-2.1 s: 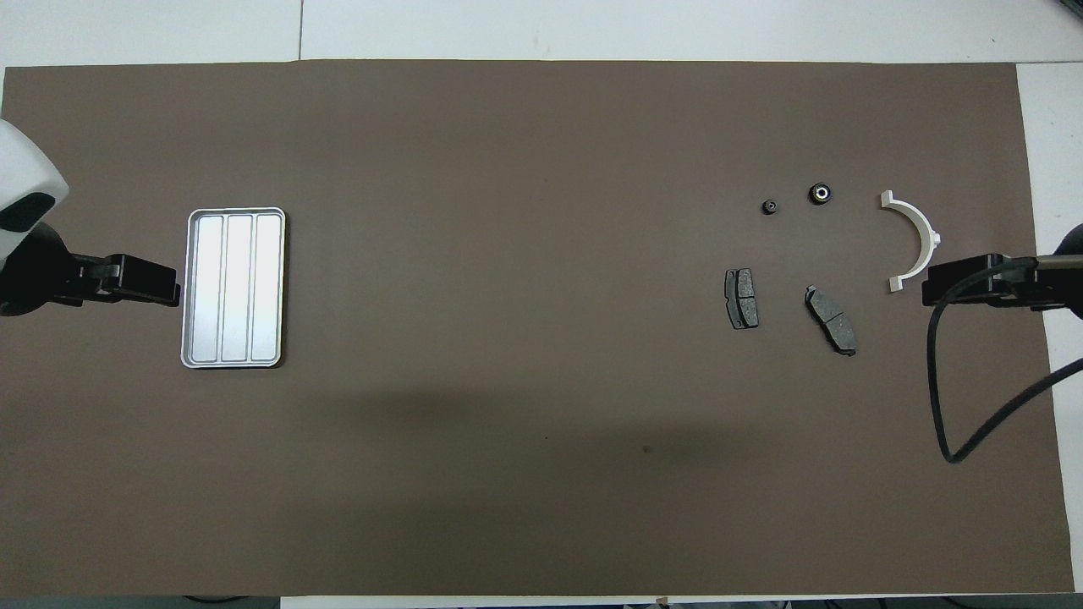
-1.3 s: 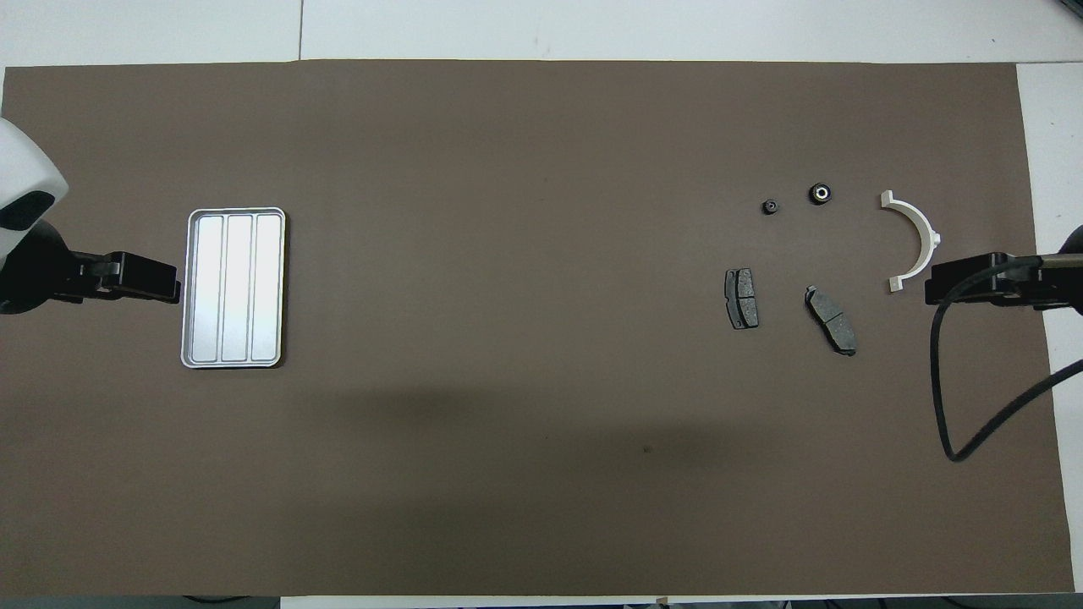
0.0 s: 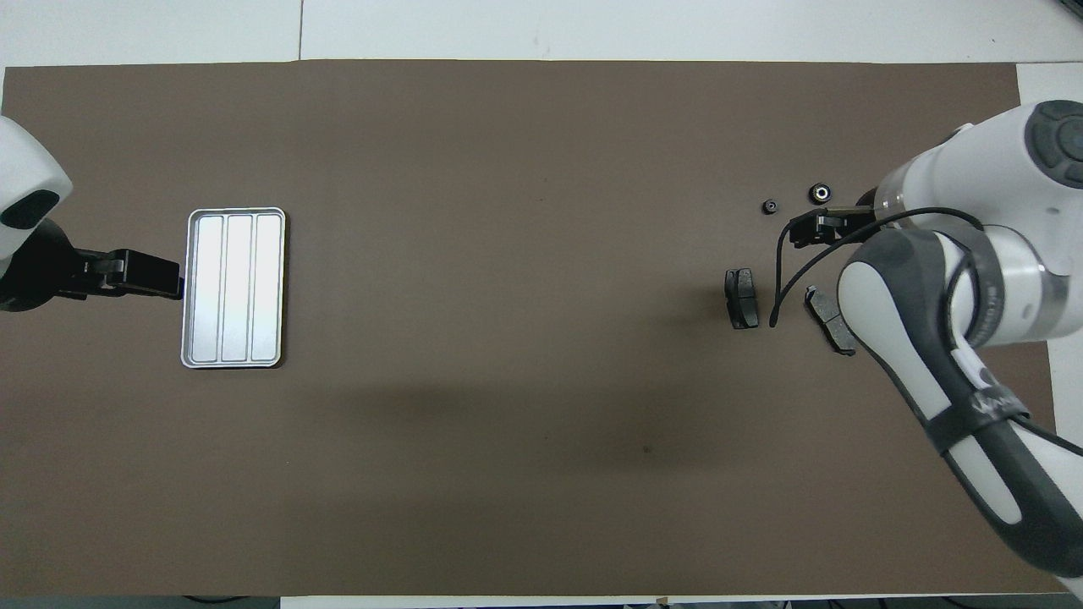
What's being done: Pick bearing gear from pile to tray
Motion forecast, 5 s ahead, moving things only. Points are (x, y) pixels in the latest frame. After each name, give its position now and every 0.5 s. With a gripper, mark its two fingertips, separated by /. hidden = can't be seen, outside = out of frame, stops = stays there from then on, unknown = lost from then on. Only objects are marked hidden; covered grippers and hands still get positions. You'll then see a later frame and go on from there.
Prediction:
robot's left gripper: (172, 287)/(81, 288) (165, 297)/(76, 300) (146, 299)/(57, 304) (136, 310)/(48, 316) (134, 314)/(46, 320) (123, 292)/(36, 300) (111, 277)/(24, 287) (134, 289)/(47, 294) (148, 299)/(62, 302) (157, 307)/(73, 310) (188, 315)/(107, 315)
robot's right gripper: (864, 242)/(797, 239) (833, 212)/(772, 205) (809, 215)/(752, 205) (801, 220)/(748, 211) (799, 210)/(747, 201) (795, 206)/(749, 196) (789, 205)/(753, 198) (782, 204)/(756, 198) (777, 204)/(763, 200) (804, 202)/(785, 200) (594, 266)/(576, 256)

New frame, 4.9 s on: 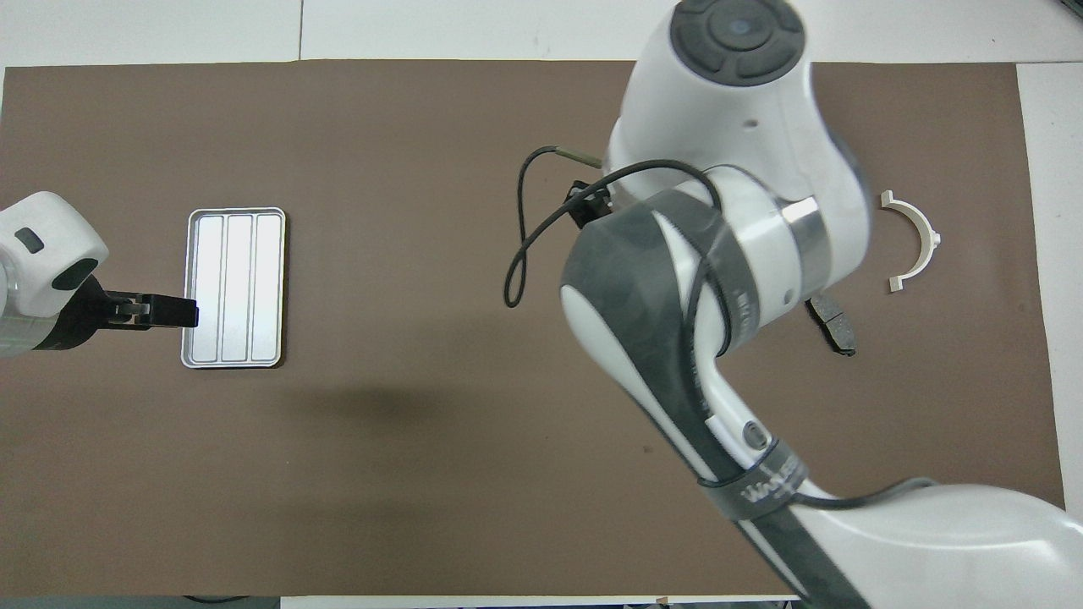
robot's left gripper: (188, 314)/(107, 314) (181, 313)/(100, 314) (182, 311)/(102, 313) (183, 310)/(104, 312) (207, 312)/(128, 314) (408, 319)/(336, 330) (478, 319)/(416, 331) (499, 328)/(439, 337) (495, 325)/(436, 333) (498, 329)/(440, 337) (497, 335)/(439, 342)
robot's right gripper: (627, 254)/(608, 246) (510, 311)/(495, 302) (479, 340)/(467, 332) (484, 338)/(471, 329) (554, 303)/(505, 263) (824, 198)/(755, 179) (887, 203)/(822, 192) (871, 209)/(813, 198) (859, 203)/(802, 192) (851, 199)/(799, 189) (834, 194)/(809, 190)

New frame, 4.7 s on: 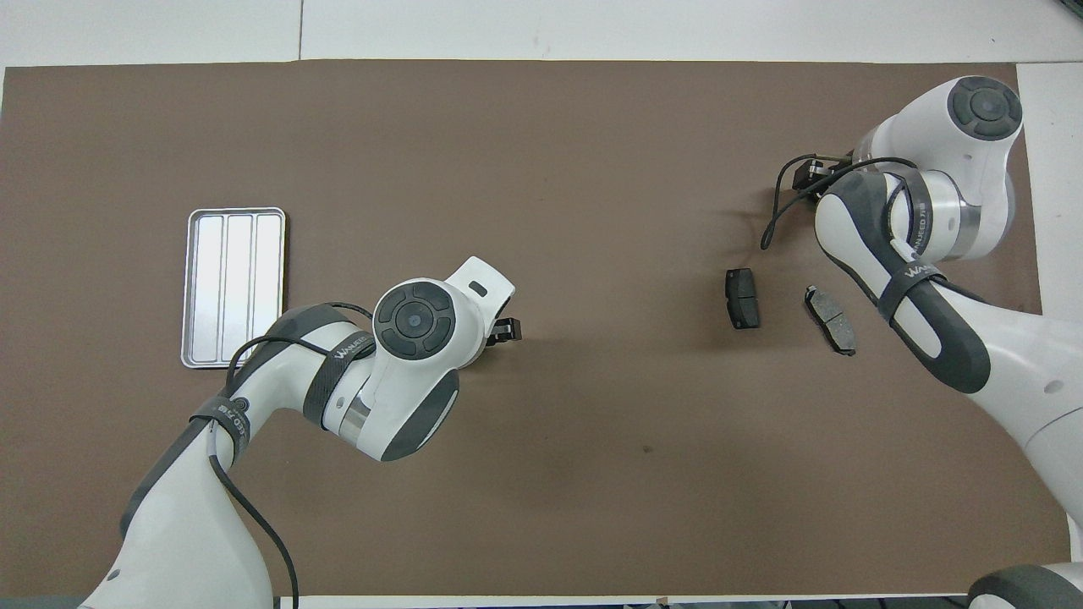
small black bearing gear: hidden hidden hidden hidden hidden hidden (200, 271) (221, 310) (241, 324) (250, 322) (250, 321)
larger black bearing gear: hidden hidden hidden hidden (809, 242) (716, 271) hidden hidden hidden hidden (508, 348)
robot's left gripper: (498, 331)/(440, 339) (499, 334)/(441, 341) (499, 337)/(446, 344) (487, 339)/(460, 342) (472, 326)/(457, 327) (293, 259)/(276, 259) (198, 274)/(181, 273) (225, 318)/(210, 317) (241, 325)/(226, 324) (253, 324)/(238, 323) (264, 319)/(219, 313)
robot's right gripper: (848, 199)/(801, 191) (831, 194)/(810, 190) (848, 199)/(825, 196) (917, 200)/(887, 198) (822, 246)/(790, 236) (727, 285)/(698, 268) (654, 301)/(628, 282) (546, 335)/(525, 318) (527, 345)/(509, 331) (517, 352)/(500, 339) (551, 331)/(514, 297)

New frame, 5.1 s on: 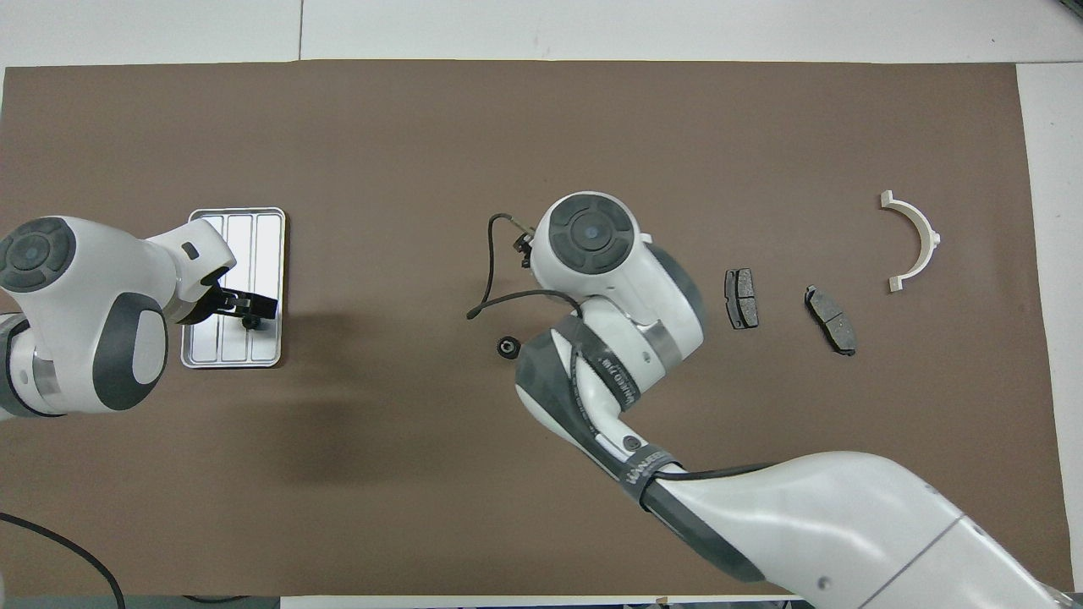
larger black bearing gear: (508, 348) (508, 348) hidden hidden hidden hidden hidden (430, 276) (299, 255) (217, 249) (229, 260)
robot's left gripper: (265, 309)/(208, 302) (387, 281)/(324, 288) (493, 330)/(430, 341) (521, 339)/(462, 349) (525, 336)/(466, 346) (525, 337)/(468, 346) (509, 341)/(487, 344) (486, 315)/(465, 319) (297, 249)/(272, 250) (196, 247)/(172, 245) (242, 256)/(220, 254)
robot's right gripper: (579, 306)/(535, 263) (759, 222)/(693, 202) (860, 208)/(789, 200) (884, 209)/(813, 199) (945, 208)/(866, 205) (1023, 257)/(930, 252) (1035, 300)/(937, 297) (1033, 297)/(933, 296) (1031, 297)/(931, 297) (1033, 288)/(931, 290) (1030, 287)/(929, 289)

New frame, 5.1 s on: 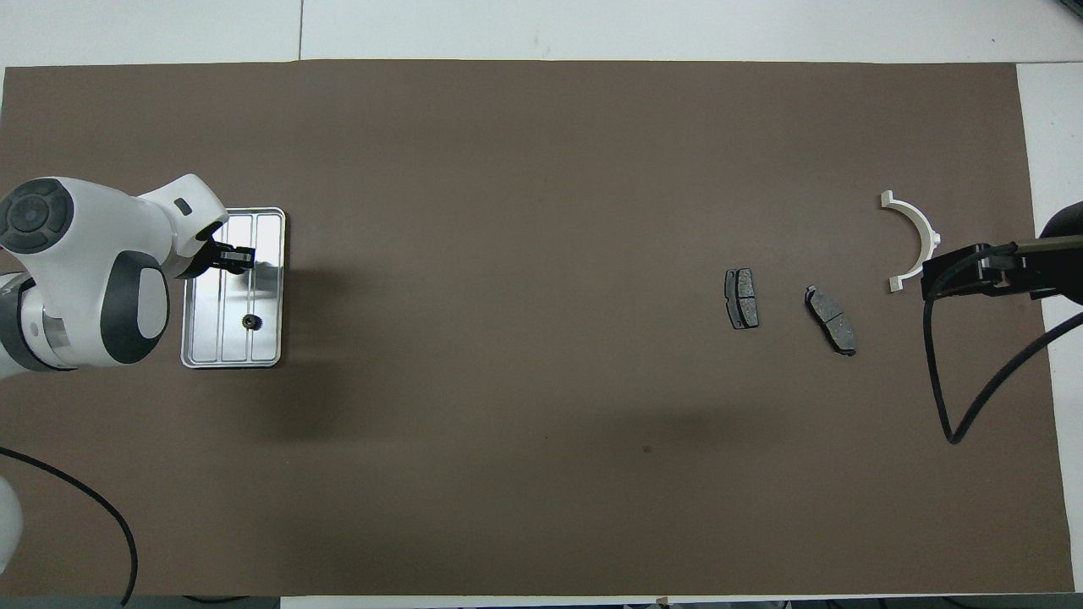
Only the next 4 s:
robot's left gripper: (245, 259)/(223, 257) (253, 268)/(229, 266) (254, 258)/(194, 253) (143, 204)/(59, 198) (72, 260)/outside (122, 293)/(25, 300) (115, 291)/(16, 298) (120, 298)/(22, 305) (118, 303)/(21, 310)

